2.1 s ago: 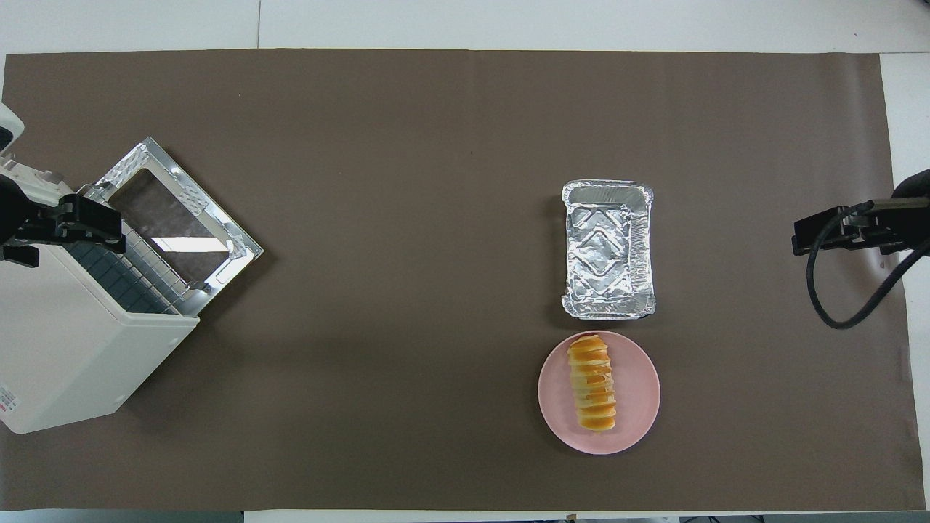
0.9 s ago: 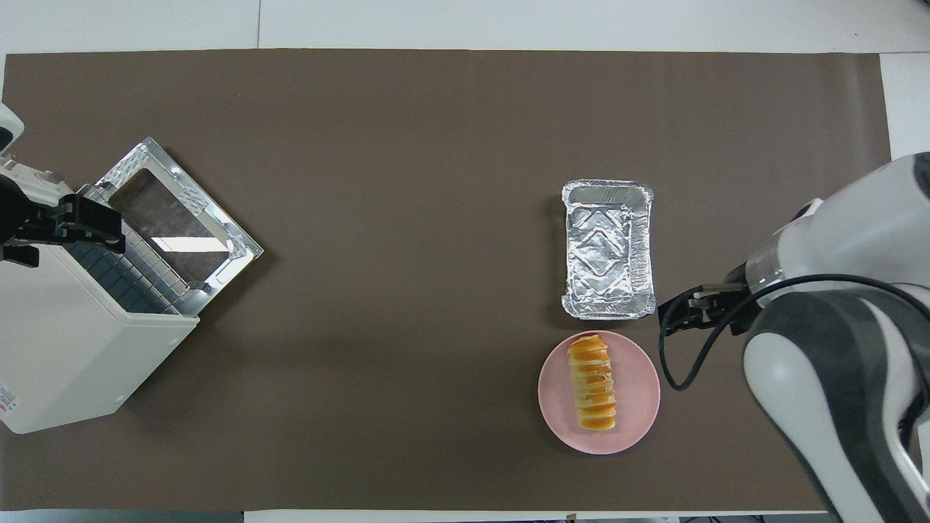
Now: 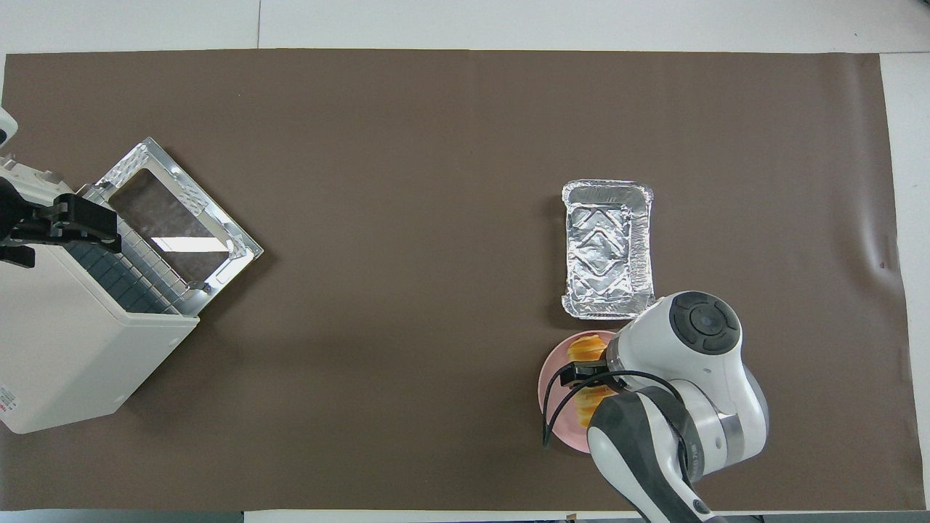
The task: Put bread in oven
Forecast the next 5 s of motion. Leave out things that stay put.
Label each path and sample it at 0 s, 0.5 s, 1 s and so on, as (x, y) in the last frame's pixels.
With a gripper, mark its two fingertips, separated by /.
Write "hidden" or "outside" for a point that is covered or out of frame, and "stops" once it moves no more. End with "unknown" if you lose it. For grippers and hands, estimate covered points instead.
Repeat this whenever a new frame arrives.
ridged golden bread loaf: (591, 382) (592, 382) (599, 382) (620, 269) (598, 236) (591, 237) (591, 238) (591, 238) (591, 232) (578, 210) (467, 184)
aluminium foil tray: (609, 248) (609, 248) (609, 248) (609, 248) (609, 248) (607, 248) (606, 248) (606, 248) (604, 242) (586, 219) (472, 195)
robot's left gripper: (112, 243)/(29, 257) (108, 243)/(26, 258) (108, 243)/(26, 258) (102, 243)/(20, 258) (102, 243)/(20, 258) (102, 243)/(20, 258) (102, 242)/(20, 258) (102, 242)/(20, 258) (94, 243)/(12, 260) stops
robot's right gripper: (626, 382)/(574, 383) (614, 393)/(580, 392) (606, 395)/(596, 394) (633, 284)/(626, 283) (595, 238)/(589, 237) (601, 247)/(584, 245) (660, 228)/(608, 224) (671, 253)/(625, 248) (649, 260)/(638, 259) (630, 230)/(629, 230) (503, 211)/(502, 211)

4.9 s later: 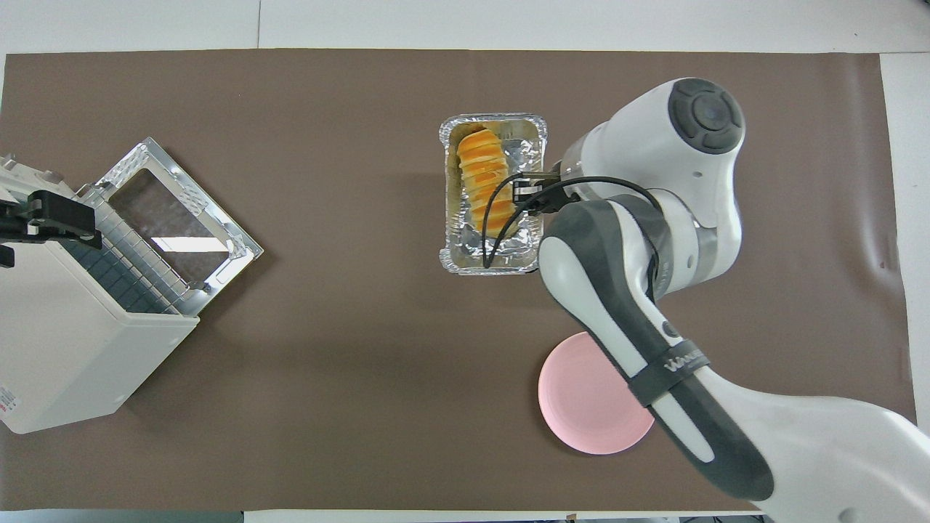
ridged golden bread loaf: (487, 183) (384, 190) (360, 209) stops
aluminium foil tray: (493, 193) (384, 200) (359, 219) stops
robot's left gripper: (91, 240)/(8, 257) (91, 239)/(8, 256) (90, 236)/(8, 253) (92, 231)/(9, 248) (183, 208)/(109, 218) (364, 188)/(301, 198) (426, 211)/(371, 217) (429, 216)/(378, 224) (439, 229)/(390, 236) (421, 229)/(399, 233) (401, 231)/(400, 231)
robot's right gripper: (537, 209)/(536, 209) (424, 215)/(423, 215) (400, 234)/(399, 234) (445, 213)/(409, 213) (603, 171)/(538, 182) (751, 215)/(680, 224) (831, 219)/(760, 221) (853, 215)/(777, 219) (871, 215)/(792, 219) (875, 216)/(795, 220) (873, 227)/(794, 231)

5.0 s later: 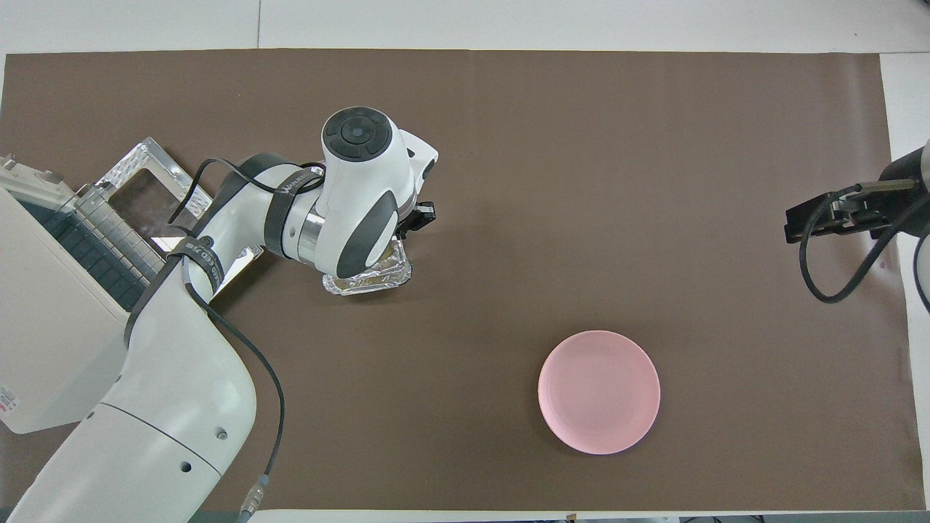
ridged golden bread loaf: (357, 211) (303, 215) (213, 213) (158, 209) (134, 211) (122, 212) (112, 207) (105, 216) (113, 234) (102, 242) (91, 248)
aluminium foil tray: (357, 221) (303, 224) (214, 223) (157, 219) (131, 222) (121, 223) (113, 218) (107, 225) (111, 241) (102, 245) (93, 248)
robot's left gripper: (400, 232)/(399, 232) (340, 207)/(339, 208) (265, 198)/(264, 198) (200, 189)/(199, 190) (172, 188)/(171, 189) (151, 190)/(150, 191) (143, 181)/(142, 182) (125, 193)/(124, 193) (148, 215)/(147, 215) (145, 233)/(144, 233) (130, 238)/(129, 239)

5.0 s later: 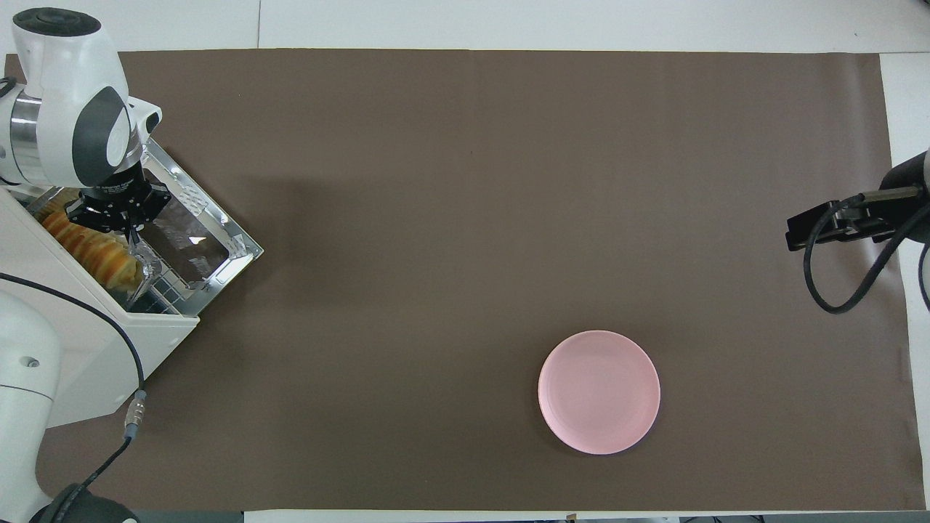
robot's left gripper: (131, 238)/(130, 238) (120, 239)/(118, 239) (127, 232)/(119, 234) (154, 216)/(94, 233) (152, 188)/(86, 209) (115, 190)/(36, 204) (68, 236)/outside (76, 267)/outside (96, 264)/(14, 270) stops

